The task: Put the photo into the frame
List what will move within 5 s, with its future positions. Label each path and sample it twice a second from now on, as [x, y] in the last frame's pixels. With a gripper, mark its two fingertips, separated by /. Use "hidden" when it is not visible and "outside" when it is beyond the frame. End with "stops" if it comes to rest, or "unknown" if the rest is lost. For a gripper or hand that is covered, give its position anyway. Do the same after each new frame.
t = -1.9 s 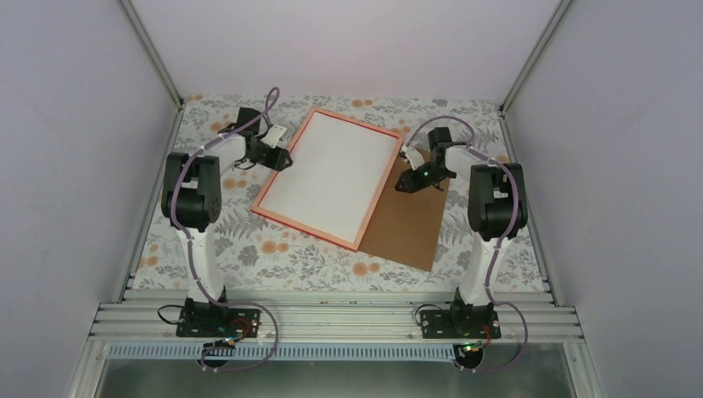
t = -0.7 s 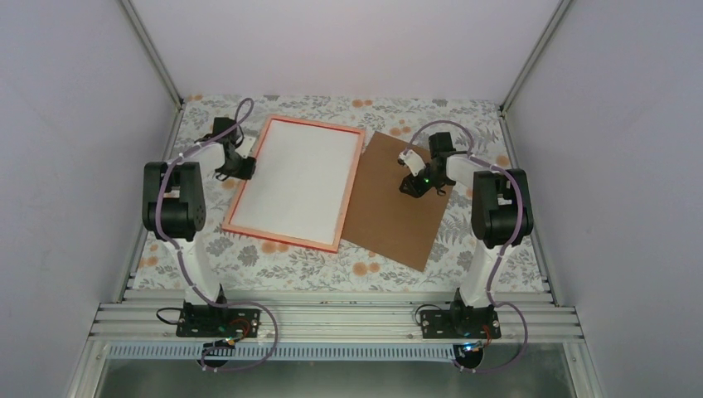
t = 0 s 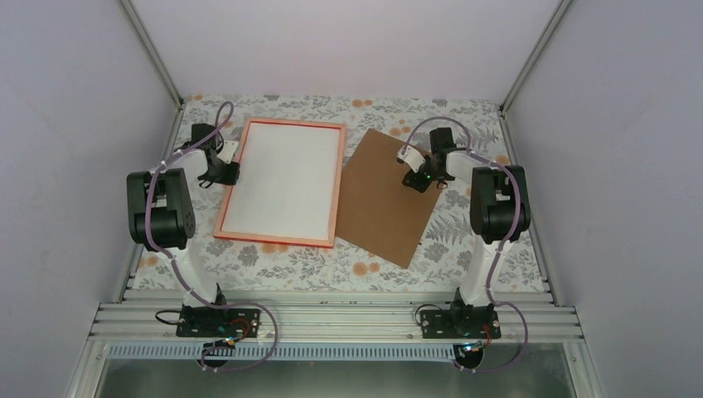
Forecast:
orange picture frame with white insert: [285, 181] [290, 184] [290, 184] [288, 180] [290, 176] [309, 161] [316, 158] [316, 158] [312, 159] [297, 162] [283, 169]
brown backing board: [390, 197] [397, 199] [394, 200] [393, 201] [392, 194] [398, 189] stops
robot's left gripper: [229, 176]/[234, 177] [239, 143]/[261, 162] [352, 204]/[346, 233] [348, 222]/[339, 244] [344, 223]/[334, 242] [338, 221]/[333, 234] [326, 206]/[322, 220] [320, 220]/[317, 231] [322, 223]/[320, 228] [319, 219]/[318, 223] [312, 227]/[311, 231]
robot's right gripper: [407, 184]/[411, 179] [416, 193]/[424, 186] [414, 214]/[421, 208] [417, 218]/[423, 210] [419, 209]/[425, 202] [424, 202]/[430, 194] [430, 199]/[436, 192] stops

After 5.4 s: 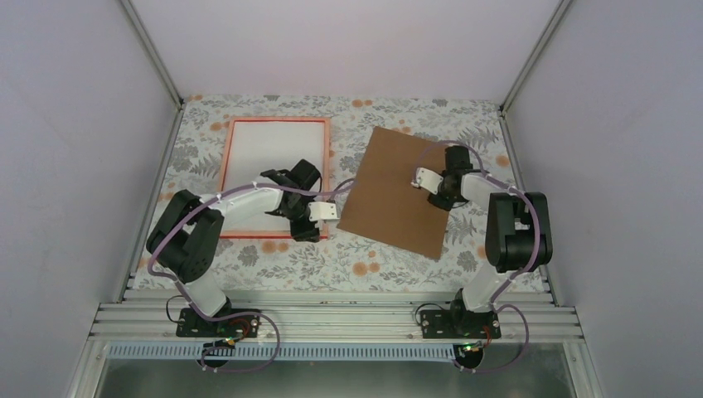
brown backing board: [402, 192] [403, 193] [403, 194] [403, 194] [402, 192] [400, 189] [381, 190] [365, 191] [365, 190] [368, 182] [381, 143]
robot's left gripper: [315, 223]/[317, 241] [345, 151]/[360, 179] [353, 172]/[373, 186] [350, 176]/[370, 186] [356, 179]/[370, 185] [354, 173]/[367, 179] [316, 175]/[331, 177] [306, 182]/[319, 182] [315, 192]/[325, 191] [331, 172]/[336, 173] [350, 153]/[351, 153]
robot's right gripper: [433, 201]/[439, 189] [445, 190]/[466, 179] [457, 199]/[476, 210] [449, 189]/[460, 204] [447, 184]/[452, 198] [442, 183]/[447, 195] [410, 184]/[416, 194] [411, 189]/[418, 195] [407, 192]/[414, 196] [408, 190]/[415, 194] [415, 180]/[428, 185]

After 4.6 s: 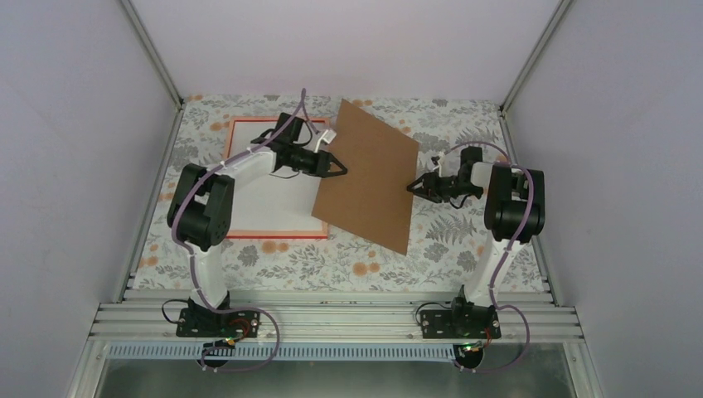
orange picture frame with white insert: [274, 177] [274, 177] [274, 177] [274, 177] [274, 177] [274, 177] [274, 177] [274, 177] [274, 177] [274, 177] [292, 179]
brown backing board: [369, 178] [385, 131] [371, 133] [354, 173] [354, 185] [355, 188] [356, 187] [370, 177] [385, 166] [395, 153] [397, 147]
robot's left gripper: [341, 171]/[346, 171] [356, 135]/[357, 135] [333, 118]/[333, 118] [317, 180]/[316, 180] [317, 188]/[317, 188] [317, 191]/[317, 191] [316, 187]/[311, 194] [301, 150]/[298, 177] [233, 103]/[262, 123] [199, 154]/[224, 151] [222, 166]/[240, 163]
robot's right gripper: [408, 189]/[414, 194] [431, 160]/[451, 164] [499, 88]/[536, 85] [438, 119]/[456, 112] [410, 141]/[416, 142] [395, 152]/[393, 155] [392, 157]/[392, 157] [425, 150]/[425, 150] [429, 144]/[429, 145] [433, 129]/[433, 129] [434, 122]/[434, 123]

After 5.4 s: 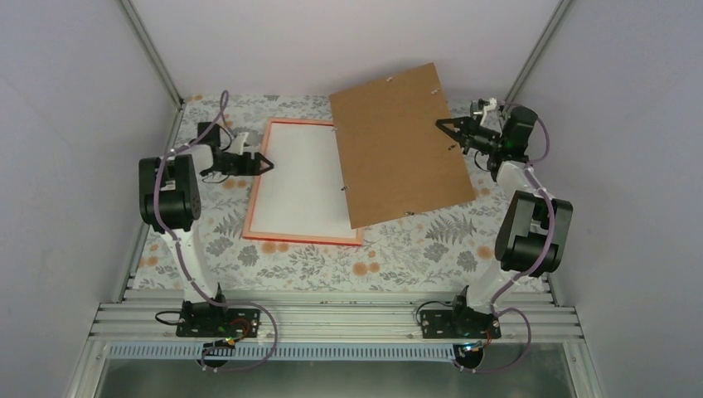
orange picture frame with white insert: [310, 181] [328, 187] [328, 187] [328, 187] [328, 187] [328, 188] [327, 188] [327, 183] stops
brown backing board: [399, 146] [403, 118] [401, 100] [391, 94] [365, 130] [346, 164] [335, 181] [333, 177] [331, 165] stops
robot's left gripper: [258, 167]/[273, 167] [298, 129]/[309, 134] [339, 116]/[342, 117] [337, 97]/[337, 98] [307, 132]/[307, 132] [292, 170]/[292, 170] [286, 180]/[286, 180] [285, 174]/[286, 174] [283, 162]/[284, 161] stops
robot's right gripper: [438, 122]/[438, 123] [445, 99]/[445, 99] [446, 79]/[445, 79] [448, 78]/[448, 78] [409, 132]/[409, 132] [387, 170]/[387, 170] [375, 180]/[376, 180] [373, 175]/[373, 175] [372, 163]/[372, 163] stops

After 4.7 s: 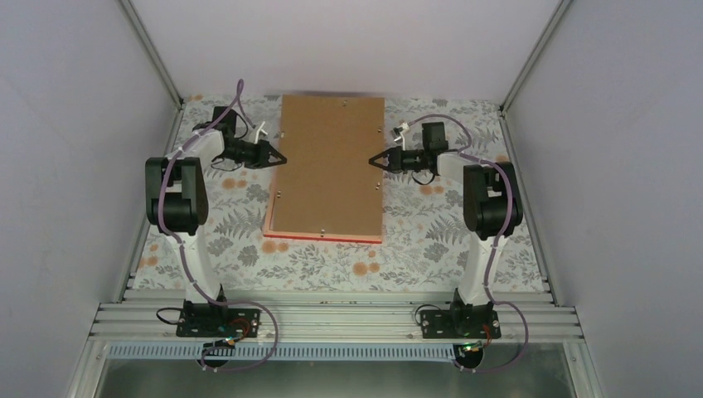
orange picture frame with white insert: [326, 180] [325, 177] [325, 177] [327, 183] [328, 188] stops
brown backing board: [330, 165] [330, 157] [331, 147] [331, 157] [331, 166] [330, 170] [330, 174] [326, 178] stops
robot's left gripper: [283, 161]/[284, 160] [283, 154]/[284, 153] [282, 143]/[283, 143] [282, 157]/[283, 157] [282, 160]/[283, 160] [282, 159]/[283, 159] [283, 162]/[284, 162] [279, 164]/[282, 163] [267, 162]/[274, 164] [270, 148]/[278, 150] [279, 156]/[284, 157]
robot's right gripper: [370, 163]/[370, 163] [369, 157]/[370, 157] [369, 149]/[370, 149] [369, 160]/[369, 160] [369, 168]/[369, 168] [369, 171]/[369, 171] [370, 177]/[370, 177] [366, 195]/[372, 196] [370, 194]/[383, 194] [377, 196]/[387, 197] [379, 187]/[385, 188]

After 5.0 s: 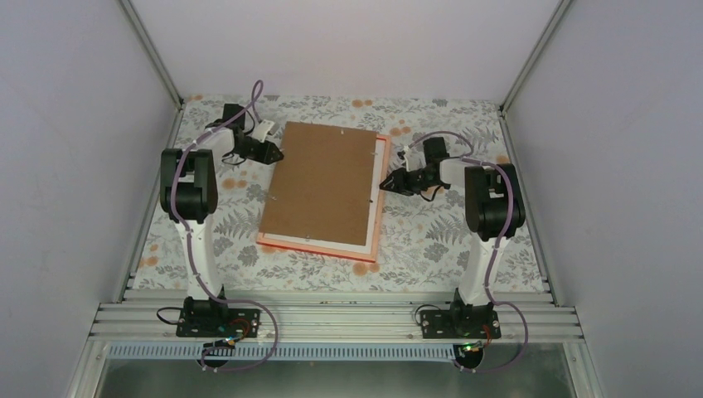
robot's left gripper: [279, 156]/[284, 158] [296, 166]/[299, 168] [273, 140]/[282, 142] [284, 143]/[288, 143] [288, 149]/[291, 149] [276, 143]/[289, 147] [286, 150]/[298, 159] [307, 169]/[315, 182] [324, 197]/[326, 219] [340, 226]/[335, 251] [344, 235]/[338, 260]
robot's right gripper: [380, 187]/[385, 188] [381, 186]/[385, 188] [381, 184]/[386, 185] [381, 182]/[386, 183] [382, 181]/[386, 182] [383, 179]/[388, 180] [385, 161]/[394, 161] [382, 143]/[394, 142] [383, 150]/[395, 147] [382, 152]/[394, 148] [381, 156]/[393, 151]

